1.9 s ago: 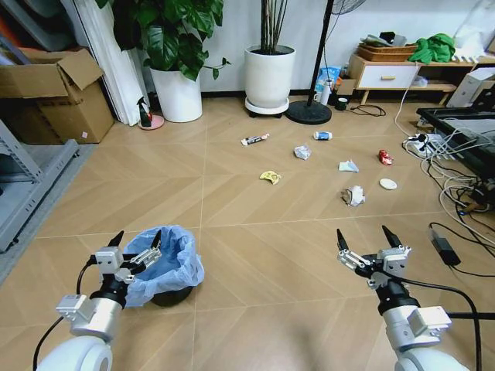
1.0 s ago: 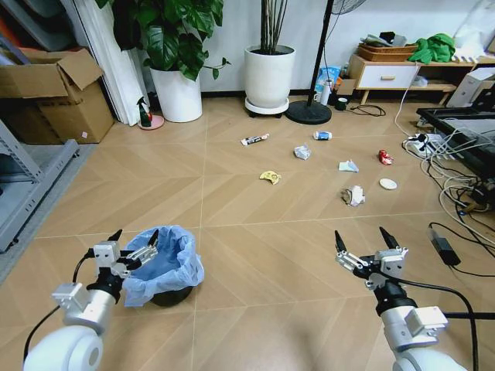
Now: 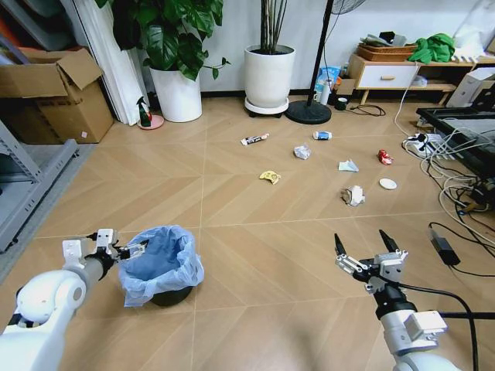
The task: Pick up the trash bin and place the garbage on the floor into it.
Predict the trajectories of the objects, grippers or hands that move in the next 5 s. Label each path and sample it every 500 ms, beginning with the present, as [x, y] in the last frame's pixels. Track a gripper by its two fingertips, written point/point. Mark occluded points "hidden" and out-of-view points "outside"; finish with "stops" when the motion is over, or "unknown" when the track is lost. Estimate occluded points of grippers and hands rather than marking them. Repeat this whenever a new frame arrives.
trash bin with blue liner: [162, 266] [162, 266] [162, 266] [162, 266] [162, 264] [161, 262] [164, 257] [171, 247] [176, 251] stops
yellow snack wrapper: [270, 177] [270, 177] [270, 177] [270, 177] [270, 177] [270, 177] [270, 177] [270, 177] [271, 179] [272, 188] [276, 204]
crumpled white paper ball: [302, 152] [302, 152] [302, 152] [302, 152] [302, 152] [302, 152] [302, 152] [302, 152] [303, 154] [306, 160] [310, 172]
robot's left gripper: [119, 244]/[147, 243] [122, 247]/[148, 245] [121, 253]/[146, 251] [127, 255]/[143, 254] [134, 256]/[135, 256] [132, 252]/[133, 252] [133, 244]/[134, 244] [136, 235]/[137, 235] [141, 238]/[141, 238] [142, 239]/[143, 239] [145, 240]/[145, 240]
robot's right gripper: [377, 231]/[338, 236] [377, 233]/[338, 238] [376, 235]/[338, 239] [377, 235]/[338, 238] [377, 234]/[339, 238] [378, 233]/[340, 237] [385, 227]/[346, 230] stops

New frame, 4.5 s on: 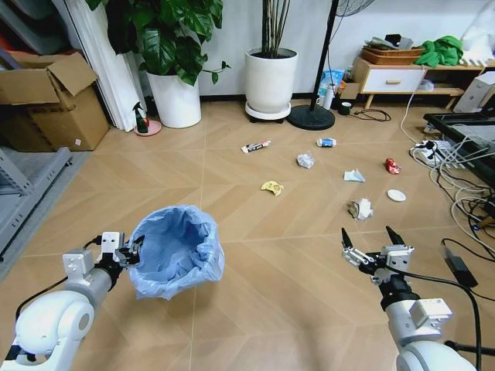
yellow snack wrapper: [272, 188] [276, 204] [279, 219] [282, 237] [287, 263] [292, 286] [296, 317] stops
crumpled white paper ball: [306, 160] [310, 172] [315, 184] [320, 197] [328, 216] [334, 233] [342, 254] stops
robot's left gripper: [142, 239]/[143, 239] [145, 240]/[145, 240] [146, 239]/[147, 239] [147, 239]/[148, 239] [148, 238]/[149, 238] [148, 238]/[149, 238] [148, 238]/[149, 238] [149, 239]/[150, 239] [156, 241]/[157, 241] [154, 240]/[155, 240] [150, 240]/[151, 240]
robot's right gripper: [384, 228]/[345, 230] [383, 229]/[345, 232] [382, 230]/[344, 233] [381, 231]/[343, 234] [381, 232]/[343, 234] [380, 233]/[343, 235] [372, 235]/[337, 240] [347, 250]/[322, 265] [330, 280]/[313, 299] [309, 297]/[295, 318] [297, 296]/[283, 317]

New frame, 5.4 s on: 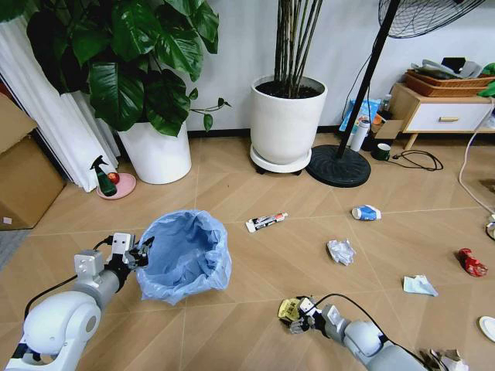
trash bin with blue liner: [184, 256] [185, 255] [185, 254] [185, 254] [186, 254] [188, 256] [191, 255] [195, 254] stops
yellow snack wrapper: [295, 313] [291, 313] [290, 313] [295, 310] [301, 279] [284, 235] [242, 233] [201, 232] [181, 239] [185, 251] [195, 260]
robot's left gripper: [152, 240]/[152, 240] [152, 239]/[152, 239] [153, 239]/[154, 239] [154, 238]/[154, 238] [155, 239]/[156, 239] [156, 239]/[157, 240] [161, 242]/[162, 242] [169, 236]/[169, 237] stops
robot's right gripper: [295, 299]/[281, 319] [287, 304]/[274, 322] [285, 308]/[279, 316] [287, 311]/[287, 311] [295, 276]/[295, 276] [284, 210]/[284, 210] [232, 178]/[232, 178] [184, 214]/[183, 214] [179, 230]/[173, 236] [188, 222]/[170, 239] [199, 211]/[177, 231]

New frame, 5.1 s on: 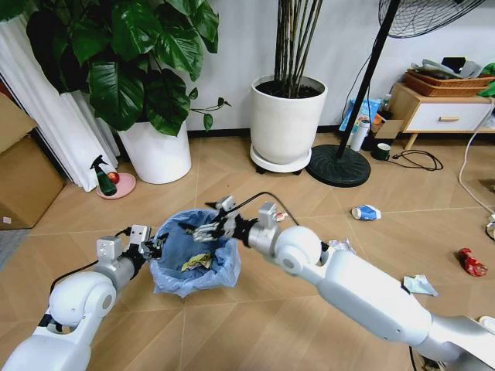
crumpled white paper ball: [340, 251] hidden [340, 251] [340, 251] [340, 251] [340, 251] [340, 251] [338, 250] [339, 250] [343, 235] [298, 198]
robot's right gripper: [205, 204]/[183, 222] [255, 184]/[233, 196] [337, 215]/[316, 220] [360, 237]/[338, 240] [363, 245]/[342, 246] [353, 248]/[332, 249] [344, 247]/[329, 246] [342, 249]/[331, 248] [339, 249]/[338, 249] [342, 235]/[342, 235] [296, 191]/[296, 191]

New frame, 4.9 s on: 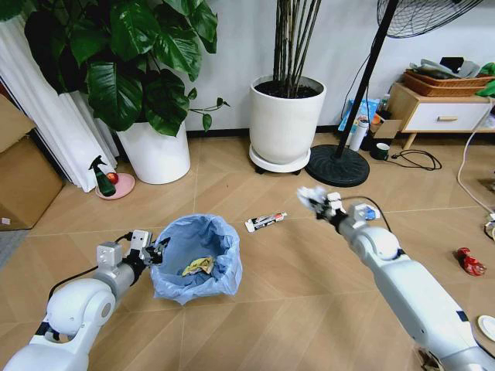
crumpled white paper ball: [312, 199] [241, 194] [197, 206] [198, 226] [202, 224] [203, 227] [195, 247] [189, 257] stops
robot's right gripper: [312, 201]/[312, 201] [235, 175]/[235, 175] [189, 215]/[189, 215] [197, 227]/[188, 235] [199, 221]/[178, 239] [199, 226]/[180, 250] [203, 214]/[188, 242] [235, 183]/[214, 203] [319, 186]/[295, 194] [354, 202]/[326, 206] [362, 212]/[334, 214]

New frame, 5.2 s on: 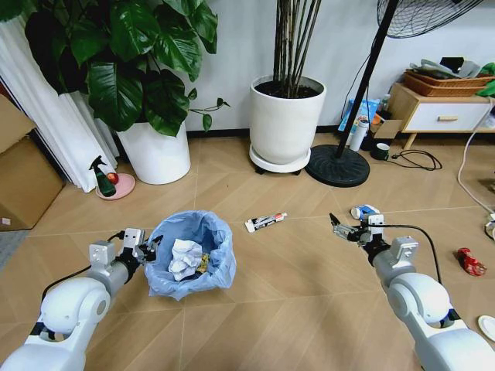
trash bin with blue liner: [190, 254] [189, 254] [189, 254] [189, 254] [189, 255] [189, 256] [189, 256] [185, 255] [177, 250] [178, 250] [181, 249]
yellow snack wrapper: [196, 263] [196, 263] [196, 263] [196, 263] [196, 263] [195, 264] [195, 264] [192, 264] [185, 258] [186, 258] [189, 257]
crumpled white paper ball: [186, 259] [185, 259] [185, 259] [185, 259] [185, 259] [184, 260] [183, 260] [180, 260] [174, 256] stops
robot's left gripper: [161, 238]/[161, 238] [160, 238]/[161, 238] [160, 238]/[160, 238] [160, 238]/[160, 238] [160, 239]/[160, 239] [159, 239]/[160, 239] [159, 239]/[160, 239] [155, 240]/[156, 240] [146, 235]/[147, 235] [148, 235]/[149, 235] [151, 234]/[152, 234]
robot's right gripper: [360, 212]/[332, 214] [357, 213]/[329, 216] [356, 213]/[328, 216] [355, 214]/[327, 217] [353, 217]/[326, 219] [351, 218]/[324, 221] [342, 218]/[318, 225] [308, 229]/[291, 242] [273, 238]/[263, 257] [252, 249]/[246, 269] [259, 249]/[252, 268]

